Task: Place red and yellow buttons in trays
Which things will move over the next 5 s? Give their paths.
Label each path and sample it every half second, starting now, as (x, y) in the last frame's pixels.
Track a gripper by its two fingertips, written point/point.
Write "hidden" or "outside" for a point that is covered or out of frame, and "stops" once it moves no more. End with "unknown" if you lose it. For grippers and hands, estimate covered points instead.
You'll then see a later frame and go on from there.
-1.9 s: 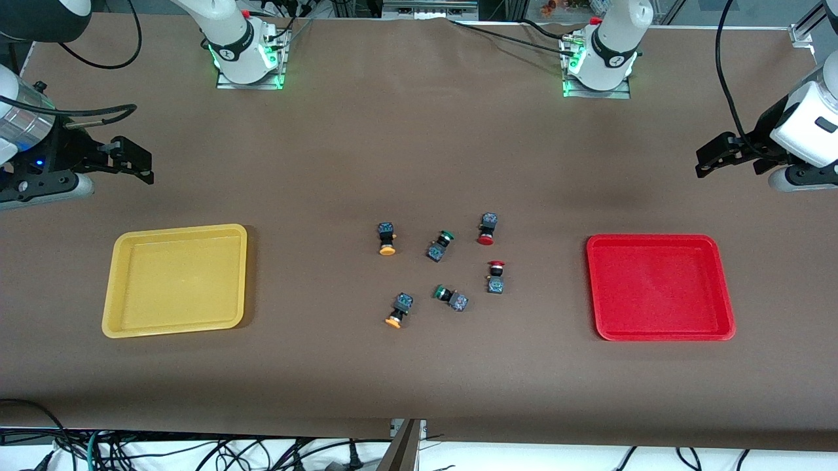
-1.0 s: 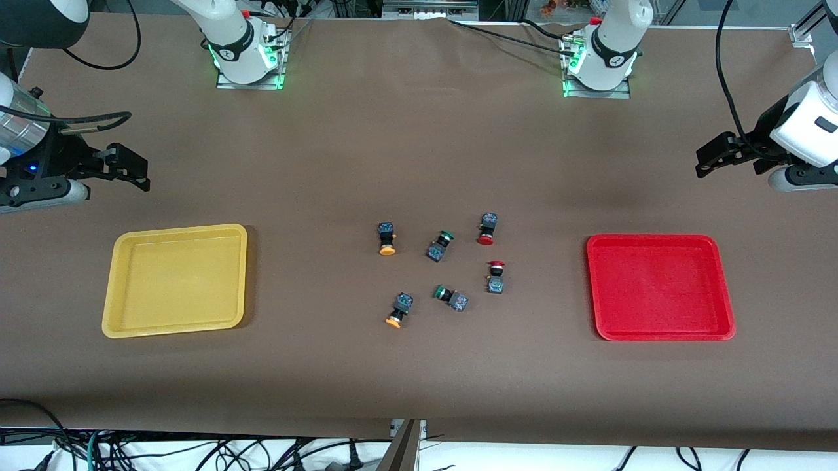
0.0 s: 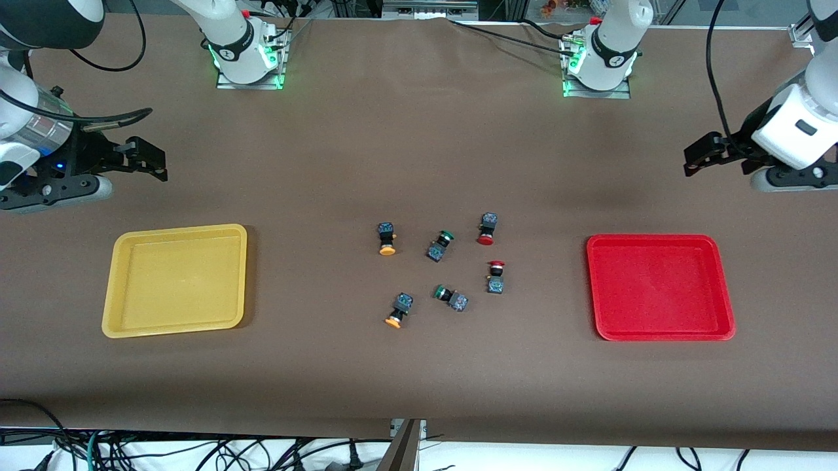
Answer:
red push button: (496, 277) (496, 277) (496, 277) (496, 277) hidden hidden (545, 265) (613, 269) (625, 262) (628, 260) hidden
robot's left gripper: (688, 171)/(741, 169) (639, 182)/(687, 184) (553, 255)/(596, 260) (500, 287)/(537, 288) (474, 285)/(508, 287) (484, 286)/(502, 287) (537, 275)/(554, 275) (624, 271)/(642, 276) (620, 266)/(635, 271) (616, 264)/(650, 277) (573, 241)/(607, 258)
robot's right gripper: (111, 187)/(163, 177) (117, 187)/(169, 178) (123, 187)/(175, 177) (135, 187)/(185, 178) (281, 232)/(323, 227) (353, 248)/(388, 248) (362, 241)/(397, 241) (371, 236)/(400, 236) (375, 236)/(390, 236) (282, 260)/(298, 257) (195, 275)/(210, 270)

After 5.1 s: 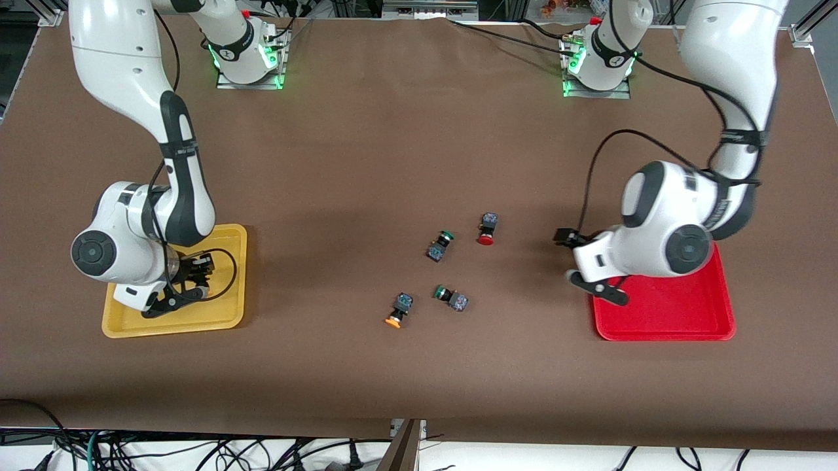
red push button: (487, 229) hidden hidden hidden hidden hidden (685, 285) (677, 287) (670, 290) stops
yellow push button: (399, 310) (399, 310) (399, 310) (399, 310) (400, 310) (401, 311) (402, 312) (403, 314) (410, 319) stops
robot's left gripper: (557, 241)/(591, 257) (476, 230)/(510, 238) (469, 219)/(502, 229) (482, 223)/(496, 227) (539, 225)/(556, 229) (653, 249)/(671, 255) (689, 283)/(706, 288) (671, 279)/(701, 290) (687, 286)/(729, 302) (741, 234)/(794, 249) (720, 182)/(775, 182)
robot's right gripper: (191, 277)/(208, 271) (214, 284)/(241, 276) (307, 276)/(334, 279) (370, 282)/(393, 292) (386, 291)/(408, 303) (390, 294)/(411, 306) (395, 298)/(409, 305) (401, 301)/(401, 301) (393, 295)/(411, 304) (402, 299)/(422, 310) (412, 307)/(432, 316)

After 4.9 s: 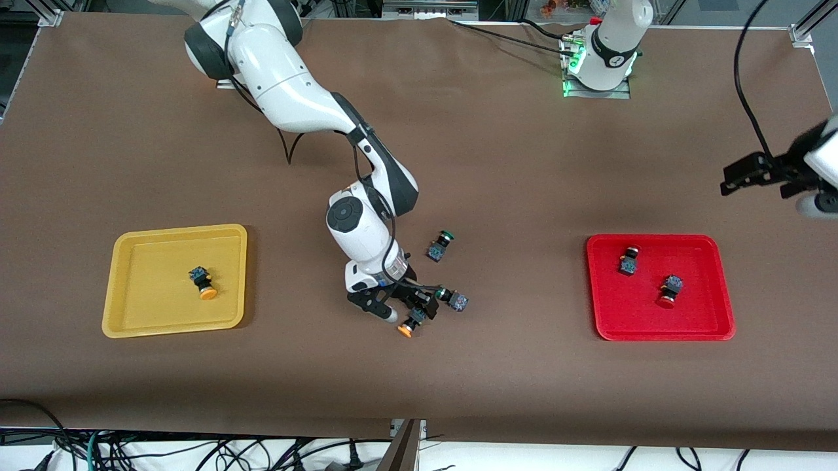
yellow push button: (412, 321) (412, 321) (413, 322) (414, 323) (414, 322) (411, 317) (358, 309) (266, 290) (215, 265) stops
robot's left gripper: (724, 191)/(780, 193) (706, 170)/(759, 170) (703, 169)/(756, 170) (702, 170)/(755, 171) (701, 169)/(753, 170) (697, 168)/(750, 169) stops
robot's right gripper: (412, 307)/(431, 316) (404, 310)/(425, 319) (404, 313)/(426, 320) (405, 314)/(425, 321) (410, 316)/(424, 321) (410, 311)/(425, 316) (364, 306)/(381, 308) (257, 284)/(275, 281) (207, 261)/(223, 257) (218, 266)/(250, 260) (227, 244)/(268, 239)

